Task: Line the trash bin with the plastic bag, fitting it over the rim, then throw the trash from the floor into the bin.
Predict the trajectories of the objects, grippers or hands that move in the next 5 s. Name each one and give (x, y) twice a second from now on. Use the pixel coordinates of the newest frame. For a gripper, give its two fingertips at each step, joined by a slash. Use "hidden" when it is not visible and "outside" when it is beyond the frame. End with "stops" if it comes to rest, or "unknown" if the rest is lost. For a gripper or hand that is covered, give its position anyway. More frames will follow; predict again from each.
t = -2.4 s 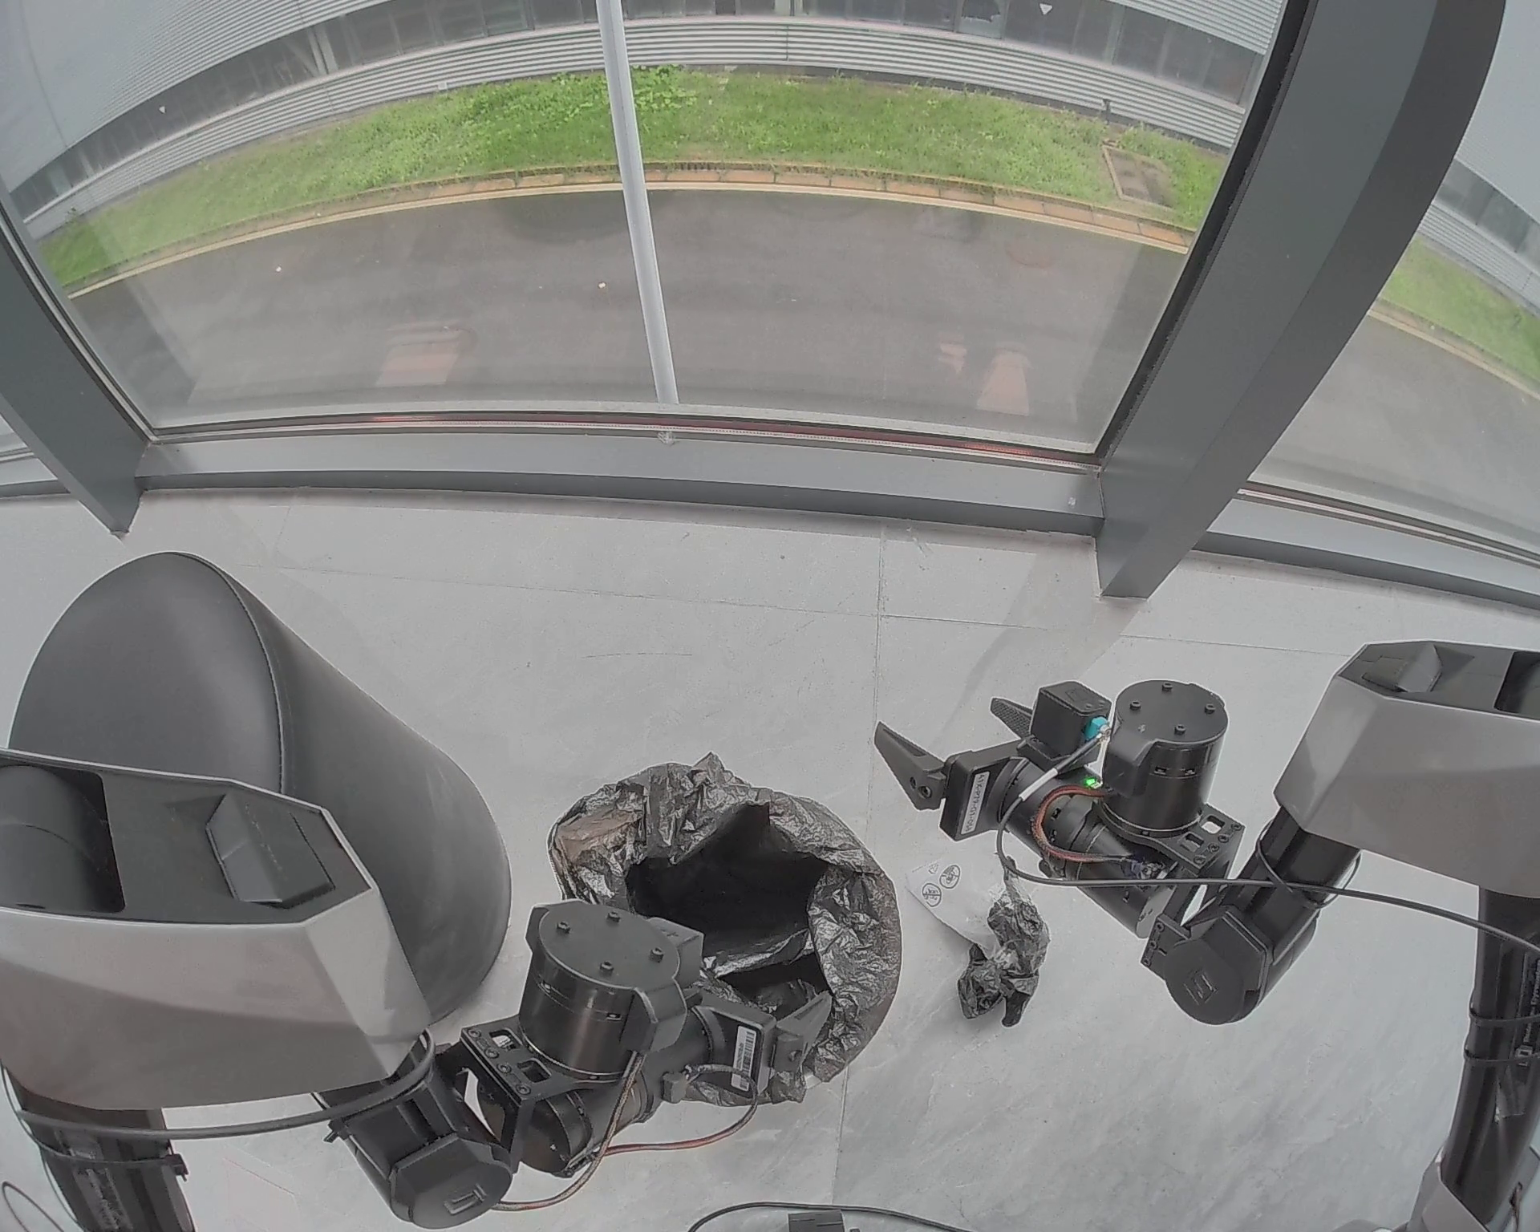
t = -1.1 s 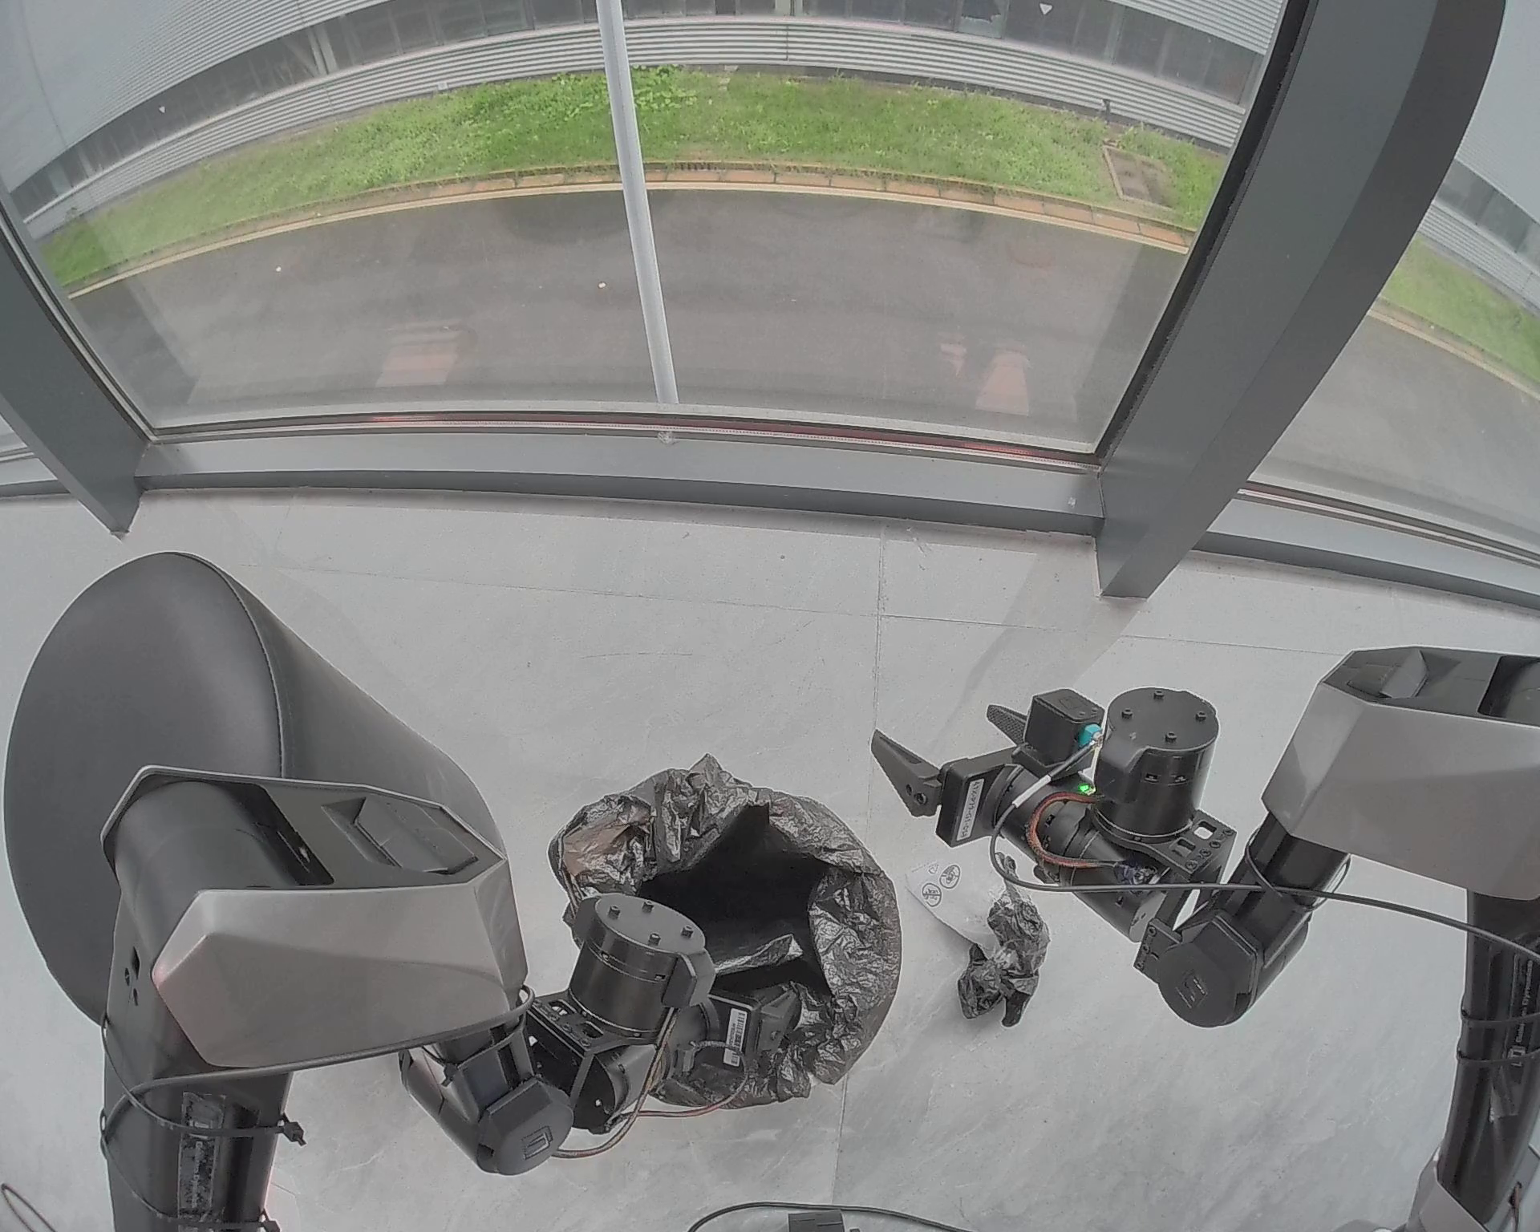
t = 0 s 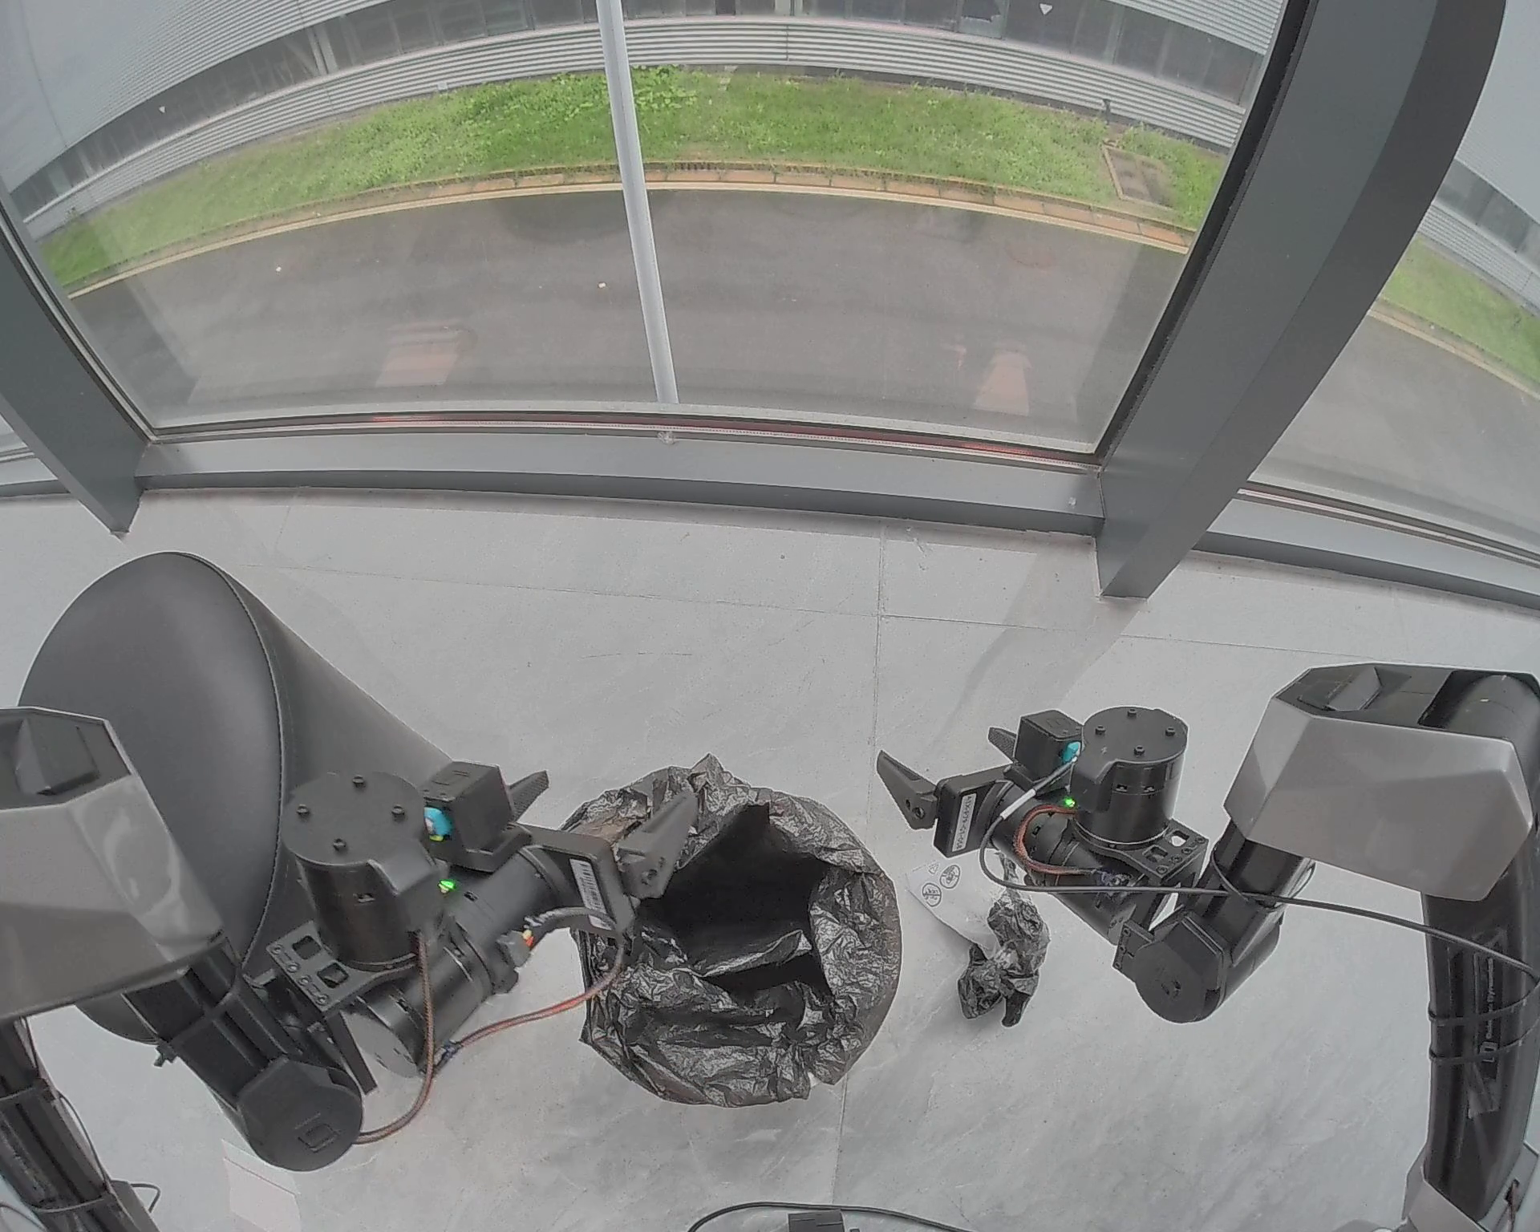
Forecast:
robot's left gripper: (555, 791)/(689, 810) (444, 720)/(569, 727) (412, 698)/(528, 700) (411, 707)/(524, 708) (419, 720)/(532, 721) (425, 731)/(538, 733) (427, 735)/(540, 737) (434, 744)/(546, 747) stops
robot's right gripper: (887, 759)/(992, 737) (902, 844)/(1005, 820) (909, 781)/(1006, 744) (929, 815)/(1012, 765) (920, 820)/(1001, 771) (915, 837)/(994, 791) (916, 851)/(996, 807) (913, 858)/(992, 817) (932, 920)/(1011, 883) (972, 911)/(979, 909) (974, 905)/(980, 903)

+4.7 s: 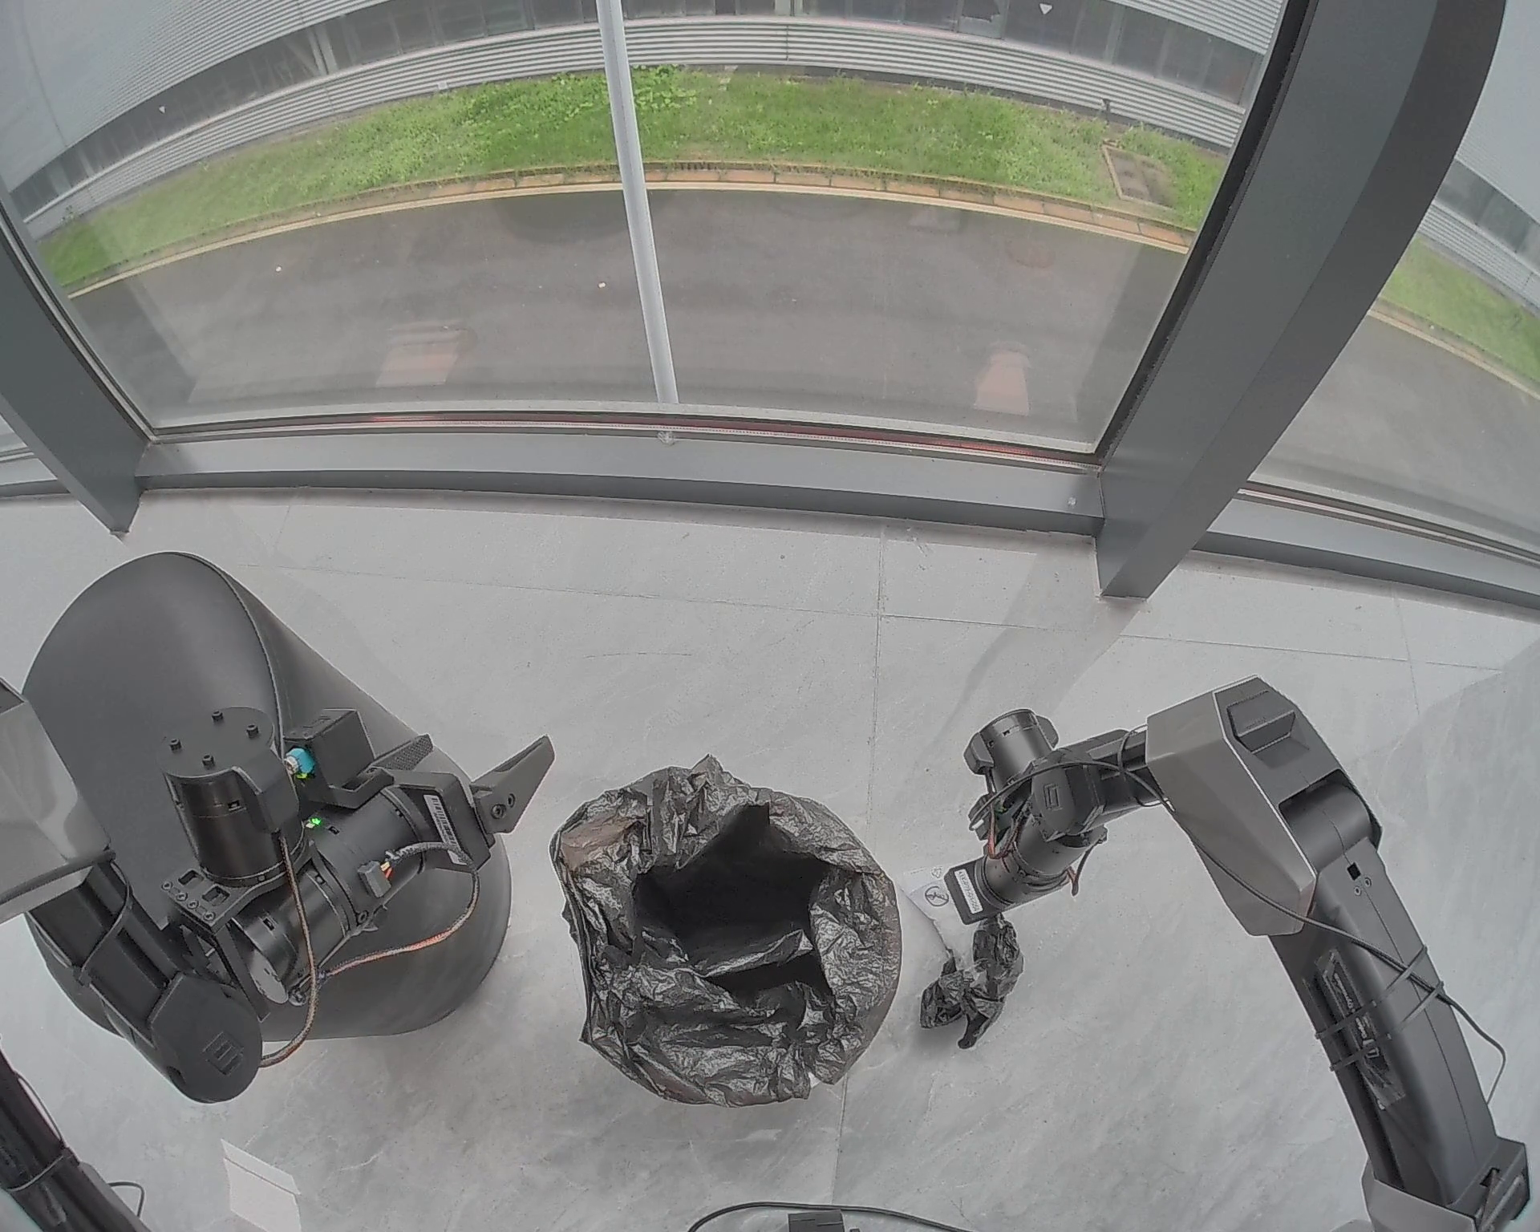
crumpled black and white plastic trash: (965, 955) (967, 901) (983, 736) (918, 717) (833, 741) (691, 873) (707, 891) (723, 908) (729, 919) (731, 924) (736, 931)
robot's left gripper: (438, 753)/(550, 756) (436, 751)/(548, 754) (423, 728)/(535, 729) (405, 703)/(519, 704) (404, 701)/(519, 703) (410, 708)/(526, 711) (413, 711)/(528, 714) (413, 712)/(528, 716) (413, 715)/(528, 720) (418, 722)/(533, 728) (421, 727)/(536, 733)
robot's right gripper: (973, 912)/(979, 909) (976, 876)/(983, 873) (993, 688)/(1000, 686) (965, 583)/(974, 580) (869, 677)/(880, 670) (696, 824)/(707, 816) (699, 824)/(708, 817) (658, 882)/(747, 805) (610, 903)/(730, 812) (594, 935)/(709, 850) (603, 960)/(708, 883)

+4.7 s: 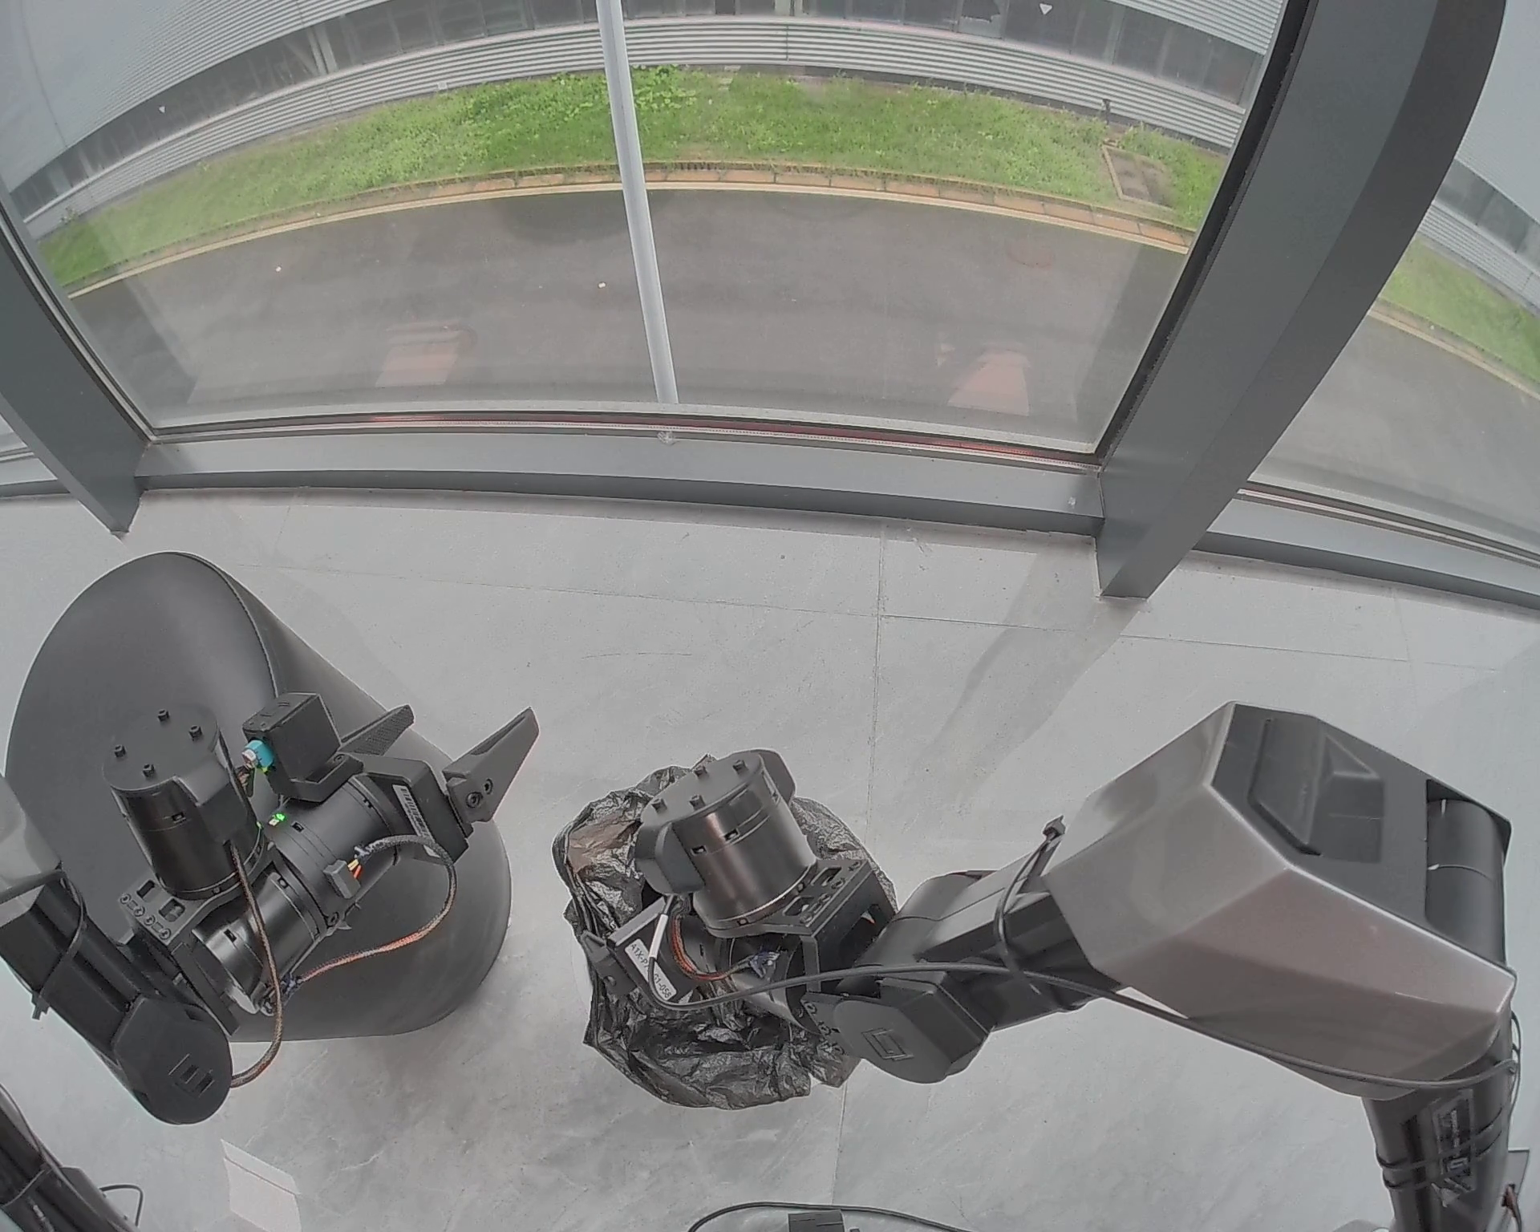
robot's left gripper: (419, 724)/(534, 730) (422, 728)/(536, 735) (426, 733)/(541, 740) (430, 741)/(545, 748) (432, 743)/(547, 751) (434, 746)/(548, 754) (442, 748)/(558, 759) (436, 741)/(554, 754) (425, 728)/(549, 756) (377, 711)/(508, 756) (222, 723)/(354, 810)
robot's right gripper: (593, 933)/(704, 852) (607, 966)/(711, 891) (643, 929)/(747, 867) (656, 927)/(757, 871) (663, 928)/(761, 875) (653, 881)/(758, 826) (633, 907)/(752, 835) (742, 777)/(881, 705) (1136, 714)/(1263, 654) (1437, 813)/(1538, 763) outside

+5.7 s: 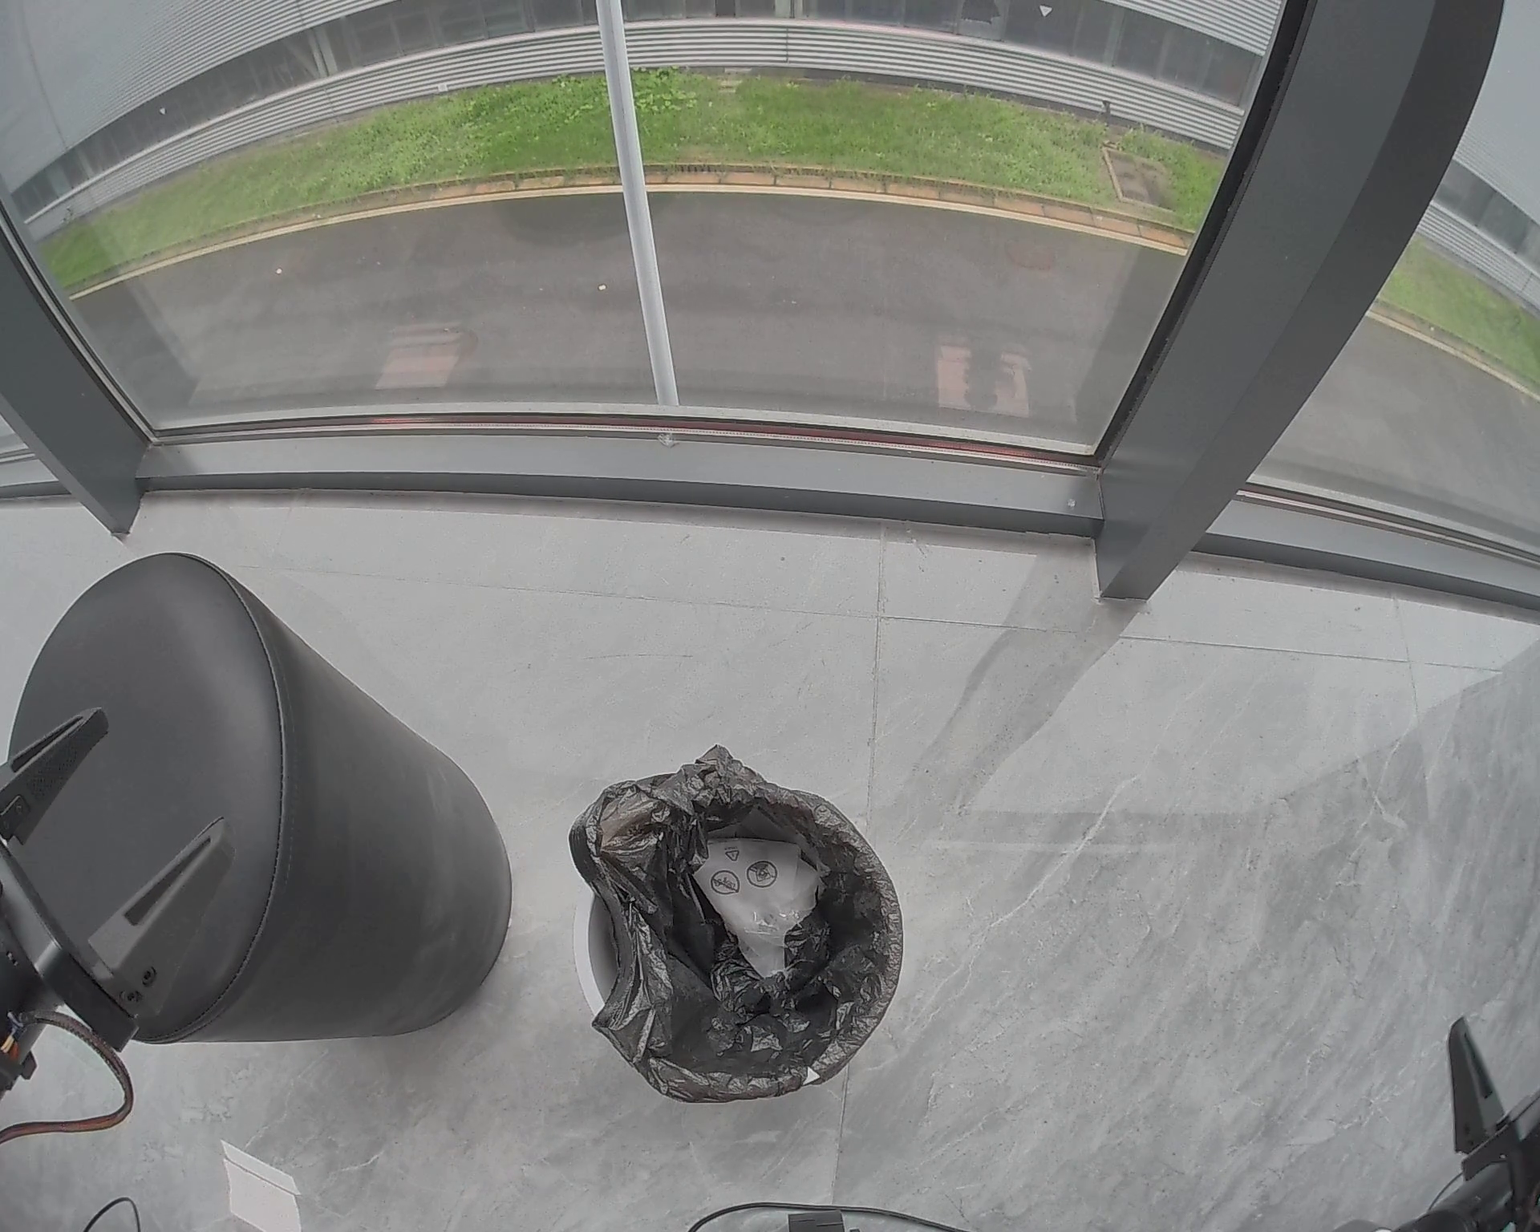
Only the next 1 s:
robot's left gripper: (114, 726)/(232, 833) (81, 783)/(202, 909) (65, 1002)/(178, 1072)
robot's right gripper: (1470, 1017)/outside (1446, 1042)/(1530, 975) (1446, 1041)/(1529, 976)

